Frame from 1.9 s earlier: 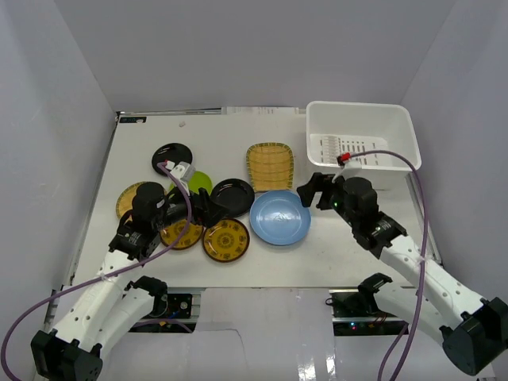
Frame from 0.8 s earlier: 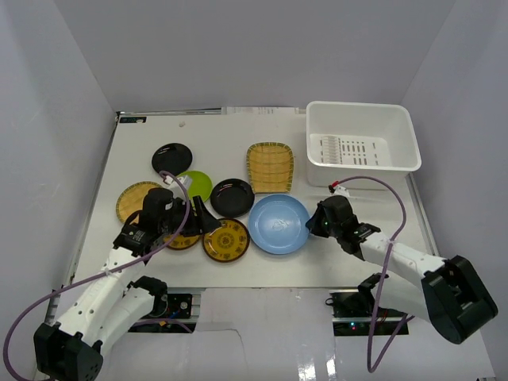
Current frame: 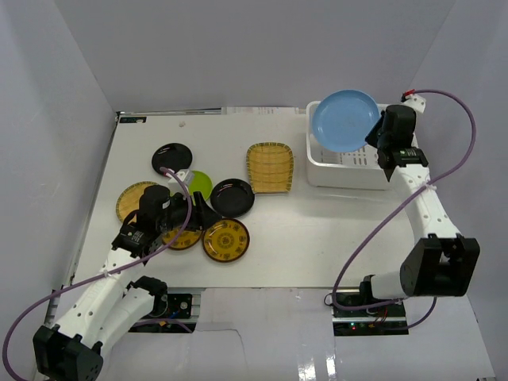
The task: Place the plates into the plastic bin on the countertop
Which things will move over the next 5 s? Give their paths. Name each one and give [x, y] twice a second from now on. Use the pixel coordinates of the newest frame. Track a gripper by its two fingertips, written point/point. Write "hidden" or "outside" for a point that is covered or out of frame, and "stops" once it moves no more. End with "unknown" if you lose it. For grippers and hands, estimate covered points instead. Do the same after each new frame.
blue plate: [346, 121] [348, 148] [349, 153] stops
yellow patterned plate: [225, 240] [225, 240] [225, 240] [225, 240] [243, 211] [335, 117] [360, 143] [359, 156] [359, 156] hidden [359, 156]
squarish woven bamboo tray: [270, 167] [270, 167] [270, 167] [270, 167] [270, 167] [270, 167] [270, 167] [270, 167] [266, 166] [251, 152] [254, 162]
robot's left gripper: [211, 215]/[221, 216] [213, 216]/[224, 218] [203, 212]/[216, 213] [199, 226]/[213, 221] [199, 220]/[214, 215] [215, 195]/[230, 192] [238, 170]/[252, 166] [247, 161]/[260, 158] [254, 157]/[254, 157] [226, 141]/[226, 141] [233, 154]/[233, 153]
robot's right gripper: [374, 132]/[374, 132] [375, 149]/[381, 151] [291, 160]/[302, 161] [243, 233]/[253, 233] [255, 228]/[255, 228] [362, 123]/[362, 123] [379, 148]/[379, 148] [371, 139]/[386, 148] [358, 136]/[373, 143] [289, 153]/[309, 150] [274, 160]/[278, 160]

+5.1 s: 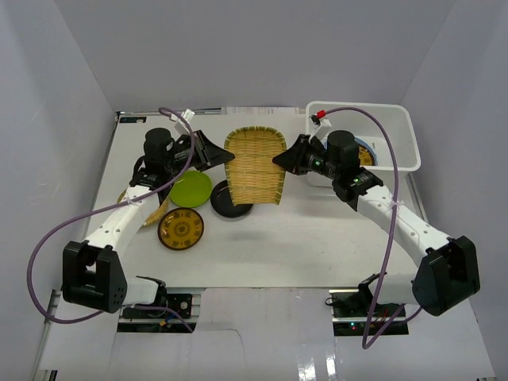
squarish woven bamboo tray: [256, 165] [350, 126] [358, 144] [357, 152] stops
black plate: [233, 198] [233, 198] [233, 198] [233, 198] [233, 198] [233, 197] [251, 191] [360, 121] [359, 152] stops
robot's left gripper: [232, 156]/[234, 155] [208, 179]/[223, 183] [213, 202]/[230, 208] [202, 199]/[223, 202] [180, 197]/[205, 194] [181, 198]/[205, 194] [179, 197]/[203, 193] [181, 185]/[203, 177] [158, 168]/[176, 155] [145, 174]/[156, 161] [155, 164]/[157, 160]
robot's right gripper: [274, 159]/[275, 159] [362, 128]/[363, 128] [373, 147]/[376, 151] [330, 126]/[348, 133] [247, 197]/[259, 199] [249, 199]/[255, 201] [266, 190]/[266, 190] [378, 126]/[378, 126] [377, 151]/[382, 155] [351, 134]/[364, 140] [304, 163]/[314, 164]

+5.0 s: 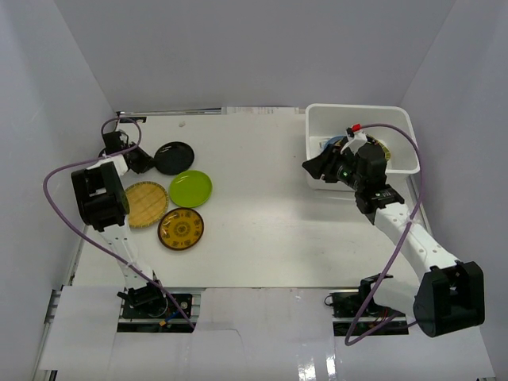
black plate: [174, 158] [171, 148] [218, 156] [242, 169] [298, 134] [354, 145] [369, 148] stops
yellow patterned plate: [181, 229] [181, 229] [181, 229] [181, 229] [181, 229] [181, 229] [181, 229] [181, 229] [186, 230] [225, 203] [309, 138]
robot's left gripper: [155, 163]/[157, 161] [154, 155]/[154, 155] [200, 169]/[200, 169] [211, 180]/[213, 179] [203, 192]/[217, 192] [203, 202]/[219, 204] [203, 204]/[220, 206] [176, 201]/[198, 195] [162, 199]/[185, 189] [163, 198]/[186, 189] [173, 204]/[190, 191]
robot's right gripper: [303, 164]/[313, 164] [266, 179]/[283, 177] [239, 172]/[257, 169] [252, 169]/[253, 169] [316, 133]/[317, 133] [372, 147]/[372, 148] [334, 135]/[351, 142] [230, 205]/[238, 205] [197, 221]/[203, 221] [226, 218]/[226, 218] [367, 128]/[367, 128]

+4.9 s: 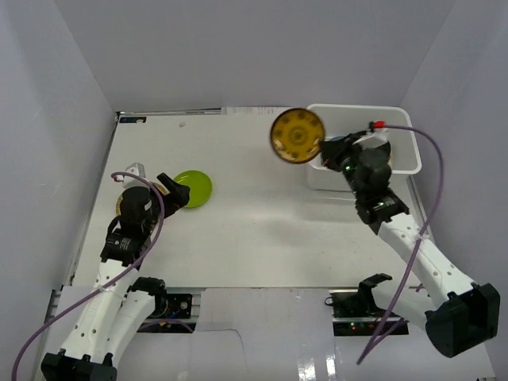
yellow patterned plate: [297, 136] [340, 145] [358, 151] [358, 151] [358, 151] [358, 151] [358, 151] [358, 151] [359, 151] stops
green plate: [190, 189] [190, 189] [192, 186] [206, 188] [231, 184] [235, 191] [241, 198] [251, 192] [320, 151] [354, 140] [354, 148]
robot's left gripper: [166, 199]/[187, 187] [181, 221]/[194, 203] [184, 206]/[190, 195] [191, 198]/[191, 198] [211, 190]/[211, 190] [214, 198]/[214, 198] [219, 202]/[219, 202] [219, 202]/[223, 200] [205, 199]/[220, 190] [158, 224]/[171, 204] [143, 240]/[150, 218]
robot's right gripper: [321, 142]/[321, 142] [379, 152]/[379, 152] [364, 144]/[375, 153] [312, 157]/[329, 162] [257, 185]/[275, 183] [261, 185]/[279, 184] [257, 183]/[274, 180] [263, 182]/[263, 182] [322, 142]/[322, 142] [377, 146]/[377, 146] [369, 140]/[380, 151]

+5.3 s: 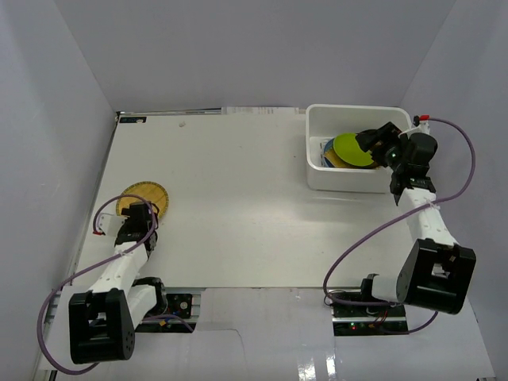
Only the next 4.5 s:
round woven bamboo plate: [142, 204] [148, 199] [170, 195] [208, 192] [235, 179] [295, 147] [366, 132] [362, 150] stops
robot's left gripper: [140, 238]/[145, 217] [145, 224]/[146, 218] [157, 209]/[158, 207] [189, 203]/[190, 201] [201, 200]/[201, 198] [217, 206]/[225, 208] [219, 212]/[229, 215] [217, 210]/[229, 213] [216, 184]/[228, 187] [188, 139]/[204, 153]
robot's right gripper: [357, 136]/[369, 145] [272, 174]/[283, 172] [241, 206]/[256, 200] [234, 204]/[250, 201] [242, 187]/[243, 187] [325, 134]/[325, 134] [374, 147]/[374, 147] [367, 139]/[385, 155] [366, 130]/[385, 142] [363, 137]/[385, 130]

